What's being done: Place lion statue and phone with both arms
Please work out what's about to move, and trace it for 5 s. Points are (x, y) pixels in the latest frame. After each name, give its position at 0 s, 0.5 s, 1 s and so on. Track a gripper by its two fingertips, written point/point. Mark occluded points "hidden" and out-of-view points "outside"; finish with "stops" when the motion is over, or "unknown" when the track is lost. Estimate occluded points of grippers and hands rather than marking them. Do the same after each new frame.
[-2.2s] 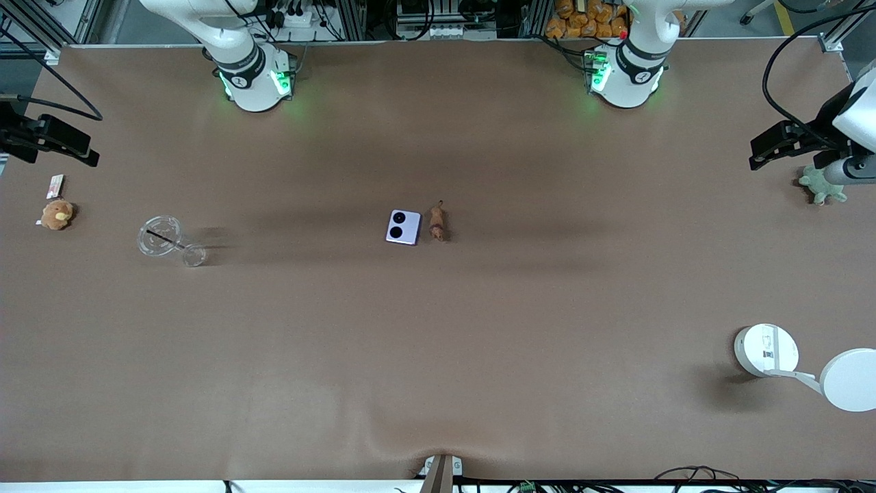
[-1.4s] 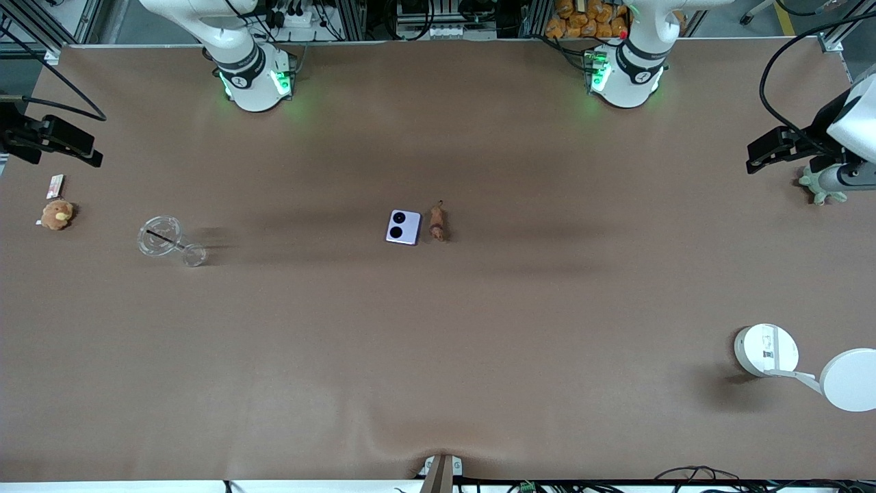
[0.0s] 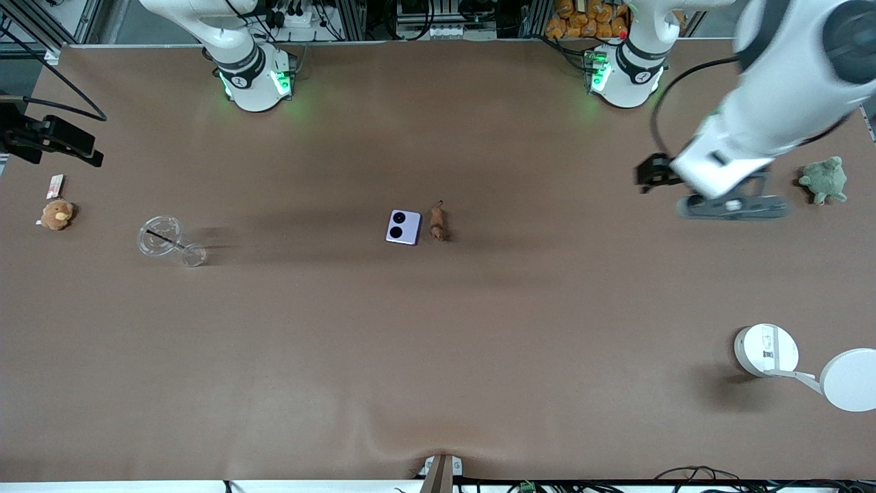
brown lion statue: (438, 222) (438, 222) (438, 222) hidden hidden hidden hidden hidden hidden (698, 312) (701, 319)
robot's left gripper: (646, 191)/(701, 192) (510, 216)/(556, 215) (436, 213)/(475, 210) (418, 218)/(454, 214) (419, 223)/(454, 219) (433, 225)/(449, 223) (437, 237)/(450, 235) (532, 278)/(547, 272) (648, 303)/(664, 299) (687, 314)/(702, 315) (693, 333)/(709, 335)
robot's right gripper: (42, 158)/(99, 161) (42, 158)/(99, 161) (43, 158)/(99, 161) (43, 159)/(100, 161) (73, 180)/(127, 182) (131, 208)/(177, 207) (179, 203)/(225, 204) (238, 204)/(280, 206) (308, 206)/(348, 206) (353, 217)/(391, 217) (372, 221)/(408, 223)

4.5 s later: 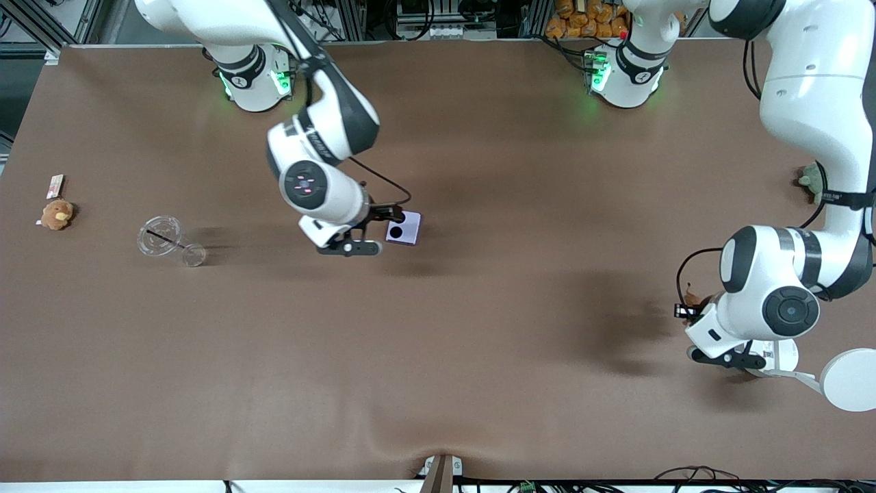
brown lion statue: (698, 312) (701, 320) (704, 326) stops
lavender flip phone: (404, 227) (404, 227) (404, 227) (404, 227) (404, 227) (404, 227) (394, 234) (371, 247) (315, 266) (276, 270) (244, 268)
robot's left gripper: (687, 315)/(703, 316) (693, 333)/(708, 335) (694, 332)/(709, 335) (698, 331)/(713, 333) (692, 330)/(731, 337) (715, 313)/(763, 319) (736, 264)/(790, 268) (737, 211)/(792, 212) (740, 169)/(799, 169) (759, 140)/(822, 140) (761, 137)/(824, 137)
robot's right gripper: (355, 217)/(392, 217) (373, 221)/(409, 223) (380, 223)/(414, 225) (381, 228)/(415, 232) (384, 228)/(418, 233) (389, 228)/(421, 233) (389, 227)/(418, 232) (352, 247)/(381, 256) (297, 266)/(328, 274) (258, 271)/(289, 275) (227, 271)/(257, 273)

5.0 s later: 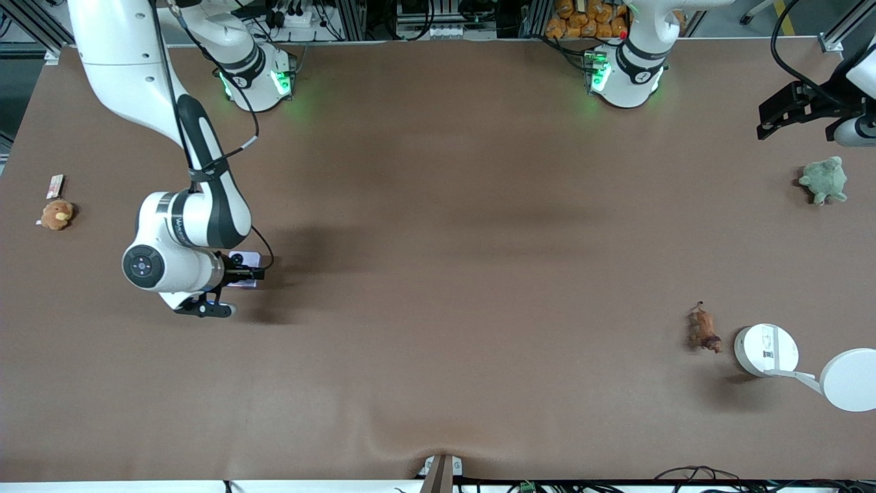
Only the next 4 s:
robot's right gripper: (228, 271)/(258, 274) (221, 263)/(250, 265) (230, 259)/(259, 260) (231, 258)/(264, 258) (215, 260)/(251, 260) (155, 288)/(199, 286) (56, 255)/(105, 253) outside/(53, 154) (40, 137)/(91, 143)

